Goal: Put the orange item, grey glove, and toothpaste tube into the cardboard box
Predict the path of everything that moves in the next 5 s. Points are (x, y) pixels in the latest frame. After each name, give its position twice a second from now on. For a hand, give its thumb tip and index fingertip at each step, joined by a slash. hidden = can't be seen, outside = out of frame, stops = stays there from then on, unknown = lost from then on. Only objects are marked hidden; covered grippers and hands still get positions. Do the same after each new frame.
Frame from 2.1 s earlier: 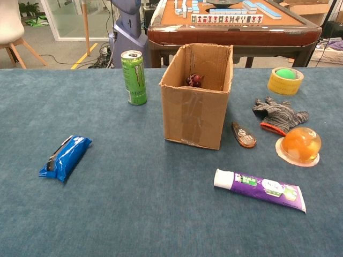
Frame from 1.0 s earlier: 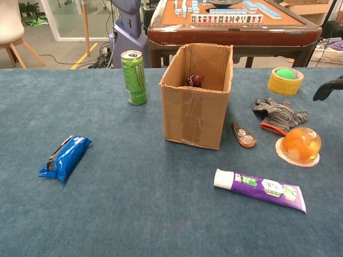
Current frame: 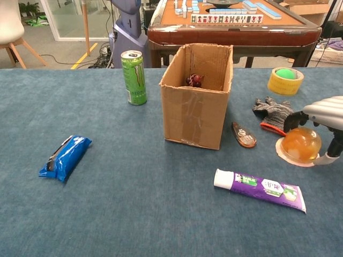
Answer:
orange jelly cup: (299, 146) (302, 145) (307, 94) (276, 22) (231, 26) hidden hidden hidden hidden hidden hidden
right robot hand: (314, 162)/(286, 131) (312, 158)/(289, 131) (316, 108)/(294, 78) (285, 35)/(265, 13) (238, 41)/(224, 9) (214, 56)/(201, 11) (259, 55)/(243, 7) (318, 84)/(289, 41) (327, 118)/(295, 80) (300, 127)/(274, 92) (285, 132)/(261, 101)

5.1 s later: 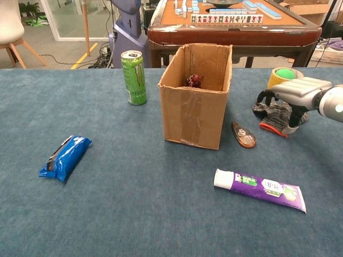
grey knit glove with red cuff: (279, 116) (285, 117) (289, 110) (290, 72) (266, 31) (215, 42) (191, 82) stops
right robot hand: (283, 132)/(258, 103) (283, 126)/(272, 110) (284, 113)/(285, 103) (289, 74)/(289, 60) (266, 33)/(263, 14) (224, 37)/(208, 6) (225, 67)/(190, 9) (256, 96)/(210, 33) (271, 144)/(221, 98) (240, 152)/(205, 134) (224, 139)/(213, 150)

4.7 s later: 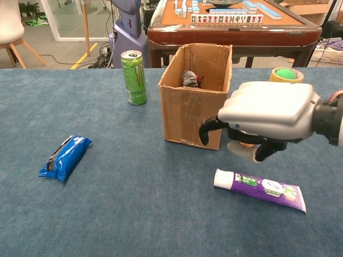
purple toothpaste tube: (261, 189) (261, 189) (261, 189) (262, 189) (269, 191) (293, 197) (305, 203) (306, 206) stops
right robot hand: (228, 145)/(205, 143) (222, 139)/(216, 154) (219, 152)/(217, 166) (219, 158)/(216, 171) (225, 166)/(223, 178) (250, 176)/(248, 189) (273, 194)/(270, 208) (292, 191)/(280, 198) (320, 214)/(287, 190) (331, 231)/(287, 190) (310, 218)/(278, 192)

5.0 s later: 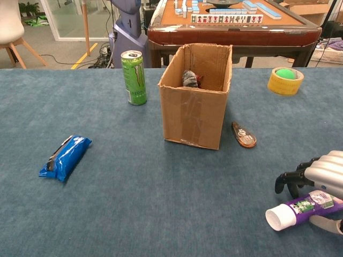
grey knit glove with red cuff: (190, 82) (190, 82) (190, 82) (190, 82) (190, 82) (190, 82) (191, 83) (197, 85) (203, 86) stops
purple toothpaste tube: (308, 207) (309, 208) (312, 143) (304, 52) (283, 23) (239, 37) (216, 52) (215, 74) (219, 76) stops
right robot hand: (310, 218)/(278, 192) (307, 216)/(289, 199) (309, 152)/(295, 134) (299, 62)/(288, 42) (275, 32)/(262, 18) (236, 45)/(222, 35) (217, 55)/(199, 44) (222, 62)/(190, 40) (254, 55)/(222, 24) (335, 50)/(305, 7) outside

